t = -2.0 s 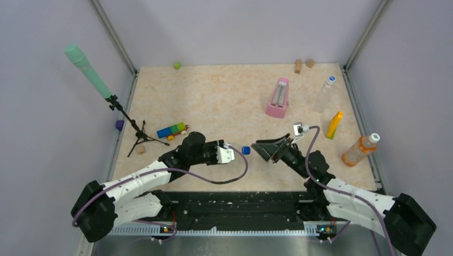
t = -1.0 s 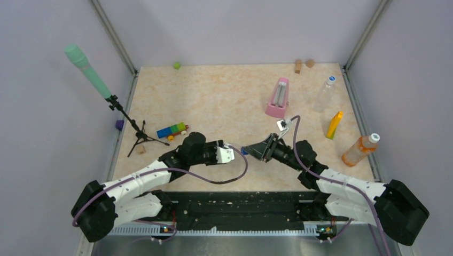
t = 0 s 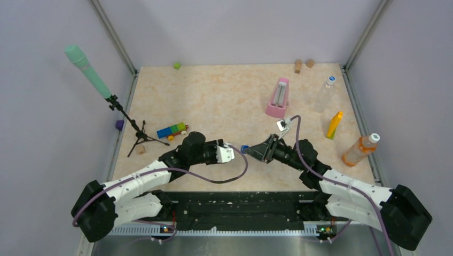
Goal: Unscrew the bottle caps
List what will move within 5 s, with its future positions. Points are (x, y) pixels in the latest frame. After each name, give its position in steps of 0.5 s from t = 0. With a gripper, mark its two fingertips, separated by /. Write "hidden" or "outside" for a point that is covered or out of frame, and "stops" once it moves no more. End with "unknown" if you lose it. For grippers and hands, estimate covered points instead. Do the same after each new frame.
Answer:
robot's right gripper: (244, 149)/(246, 149) (246, 151)/(248, 148) (248, 157)/(250, 151) (251, 156)/(253, 149) (252, 151)/(258, 143) (246, 145)/(251, 144) (243, 148)/(247, 148) (244, 149)/(246, 149) (243, 150)/(244, 147) (245, 153)/(246, 148) (249, 148)/(257, 138)

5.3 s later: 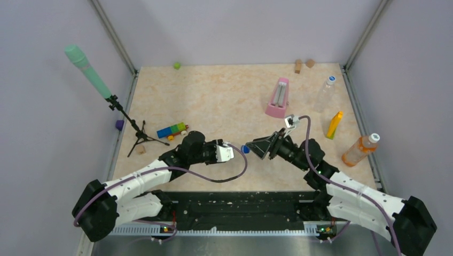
robot's right gripper: (246, 143)/(253, 140) (245, 147)/(250, 147) (243, 150)/(246, 149) (244, 154)/(246, 150) (246, 155)/(247, 149) (249, 154)/(249, 148) (251, 152)/(251, 149) (248, 134)/(253, 132) (242, 136)/(246, 139) (239, 138)/(241, 139) (241, 142)/(243, 140)

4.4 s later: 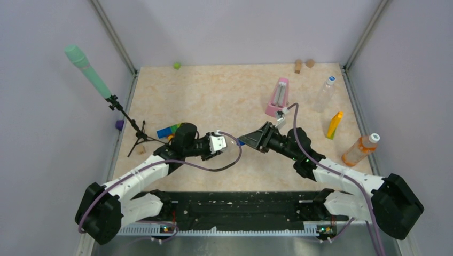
clear bottle with blue label: (224, 146) (224, 146) (224, 146) (224, 148) (223, 146) (220, 143) (216, 141) stops
blue bottle cap: (241, 141) (241, 143) (241, 143) (242, 146) (244, 149) (250, 135) (248, 118) (243, 114) stops
robot's left gripper: (221, 144)/(223, 152) (221, 145)/(223, 153) (222, 145)/(223, 153) (222, 147)/(224, 155) (221, 145)/(223, 153) (218, 141)/(221, 149) (217, 135)/(221, 143) (215, 137)/(219, 145) (215, 138)/(219, 146) (215, 138)/(220, 146) (217, 141)/(221, 148)
robot's right gripper: (239, 137)/(242, 139) (241, 141)/(242, 140) (240, 142)/(242, 139) (240, 147)/(242, 143) (242, 148)/(244, 144) (248, 135)/(251, 133) (249, 116)/(252, 116) (241, 114)/(245, 114) (238, 112)/(249, 112) (239, 119)/(247, 115) (226, 135)/(233, 128)

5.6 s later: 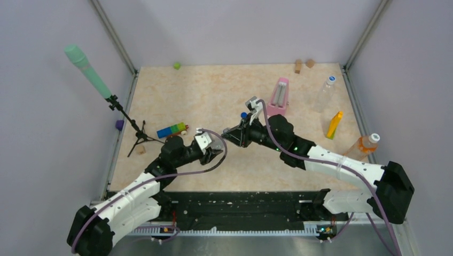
clear bottle with blue label: (216, 144) (233, 128) (250, 113) (259, 105) (258, 104) (257, 102) stops
robot's left gripper: (219, 143)/(223, 150) (215, 135)/(226, 153) (199, 127)/(216, 139) (195, 128)/(213, 137) (194, 129)/(213, 138) (195, 130)/(213, 139) (196, 130)/(214, 139) (196, 130)/(214, 139) (196, 129)/(214, 138) stops
robot's right gripper: (223, 134)/(225, 132) (226, 131)/(230, 128) (249, 98)/(255, 97) (261, 94)/(266, 94) (259, 90)/(264, 90) (257, 89)/(263, 88) (254, 90)/(264, 89) (249, 93)/(265, 90) (269, 77)/(288, 76) (316, 71)/(334, 77) (323, 74)/(339, 79)

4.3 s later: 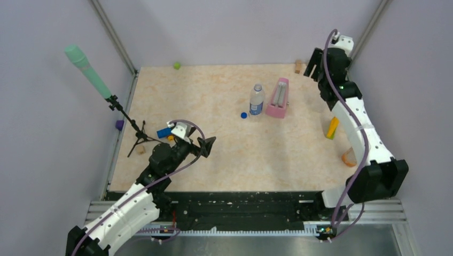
clear bottle with white cap: (324, 94) (324, 94) (324, 94) (316, 101) (294, 118) (261, 143) (249, 150) (238, 157) (229, 160) (225, 156) (224, 154)
robot's left gripper: (196, 127)/(215, 136) (195, 126)/(213, 136) (196, 127)/(214, 136) (187, 127)/(207, 133) (189, 129)/(208, 134) (215, 135)/(227, 149) (234, 149)/(240, 164) (238, 155)/(242, 165) (235, 155)/(240, 164) (225, 152)/(228, 164) (223, 150)/(224, 163)
robot's right gripper: (311, 67)/(330, 72) (323, 72)/(341, 77) (322, 80)/(336, 84) (325, 82)/(332, 83) (311, 100)/(318, 102) (267, 138)/(271, 138) (249, 142)/(252, 142) (246, 143)/(248, 143) (244, 144)/(247, 143) (245, 147)/(250, 147) (243, 151)/(246, 150)

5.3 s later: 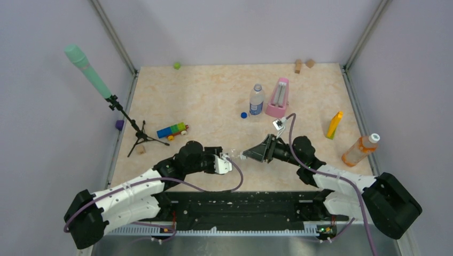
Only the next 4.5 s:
robot's right gripper: (243, 152)/(246, 151) (242, 154)/(244, 153) (241, 153)/(243, 153) (243, 154)/(244, 153) (242, 153)/(244, 152) (243, 156)/(244, 154) (243, 159)/(243, 153) (243, 150)/(245, 144) (247, 145)/(251, 142) (252, 143)/(257, 143)

